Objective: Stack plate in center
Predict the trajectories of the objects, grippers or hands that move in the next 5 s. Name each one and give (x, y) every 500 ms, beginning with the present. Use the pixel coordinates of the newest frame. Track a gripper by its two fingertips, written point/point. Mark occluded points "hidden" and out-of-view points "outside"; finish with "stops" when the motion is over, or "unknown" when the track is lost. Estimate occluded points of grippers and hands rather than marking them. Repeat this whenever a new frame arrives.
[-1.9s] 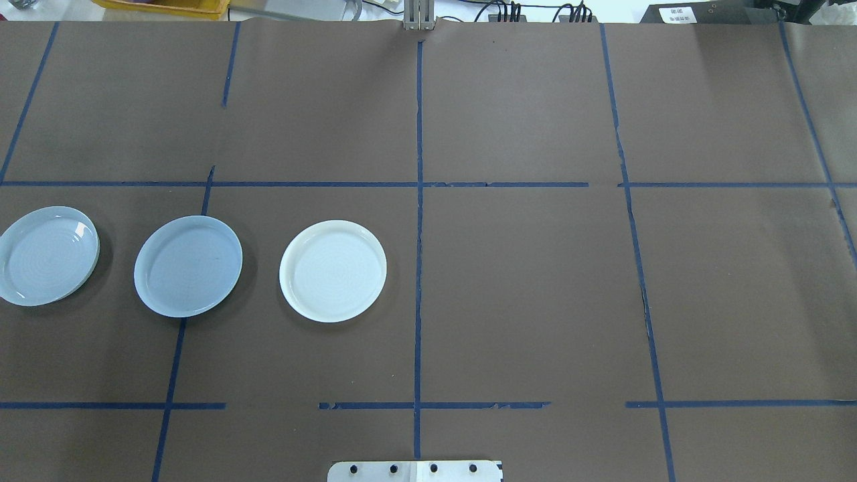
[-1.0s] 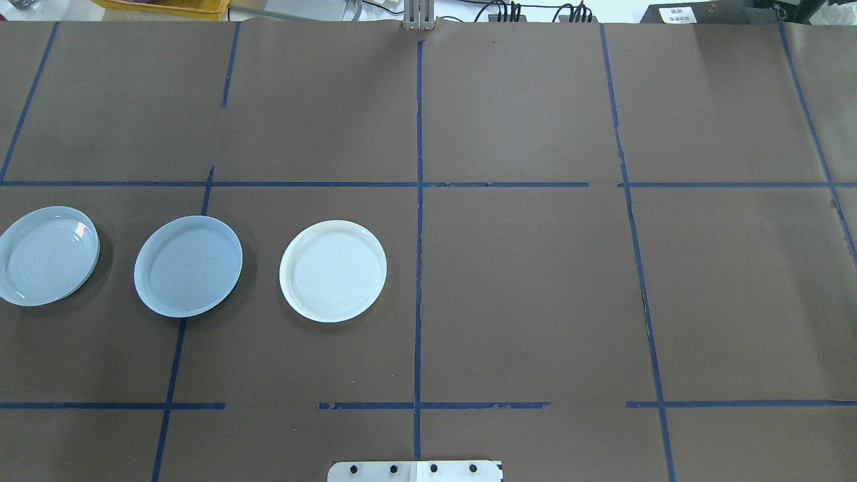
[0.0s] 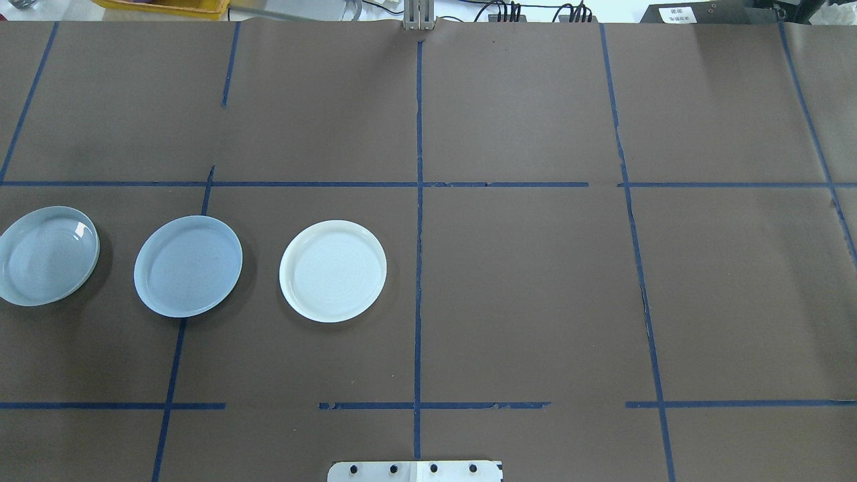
light blue plate: (47, 256) (47, 256) (47, 257) (52, 266) (50, 249) (93, 231) (147, 236) (175, 250) (188, 265) stops
black robot gripper: outside (9, 250)/(0, 266) (9, 258)/(0, 268) (9, 266)/(2, 271) (4, 249)/(1, 253) (45, 236)/(41, 241) (98, 242)/(92, 248) (124, 252)/(113, 259) (167, 230)/(127, 246) (240, 225)/(197, 246) (292, 242)/(251, 262)

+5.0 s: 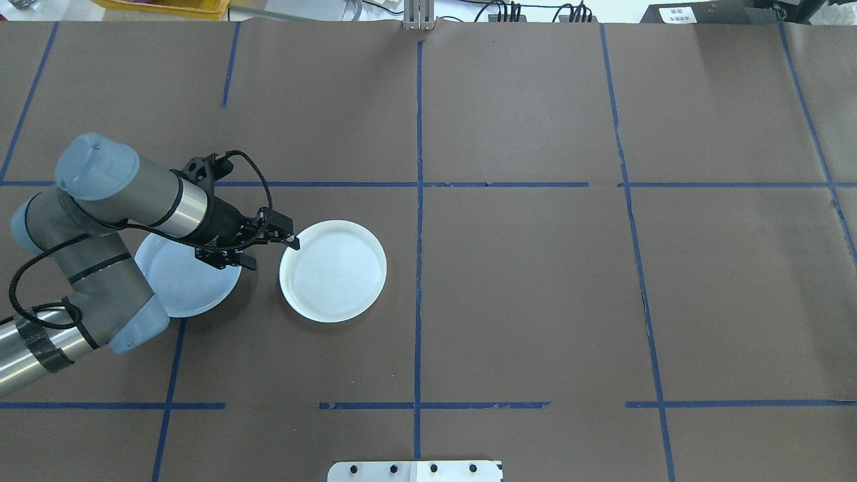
white plate: (333, 270) (333, 270) (334, 271) (344, 272) (334, 264) (266, 233) (189, 250) (178, 260) (181, 265) stops
black robot gripper: (297, 244)/(256, 264) (310, 260)/(272, 278) (307, 271)/(280, 283) (296, 287)/(291, 291) (284, 279)/(278, 284) (213, 246)/(207, 251) (138, 256)/(133, 261) (128, 265)/(122, 270) (132, 264)/(112, 271) (129, 249)/(93, 260) (70, 226)/(28, 234)

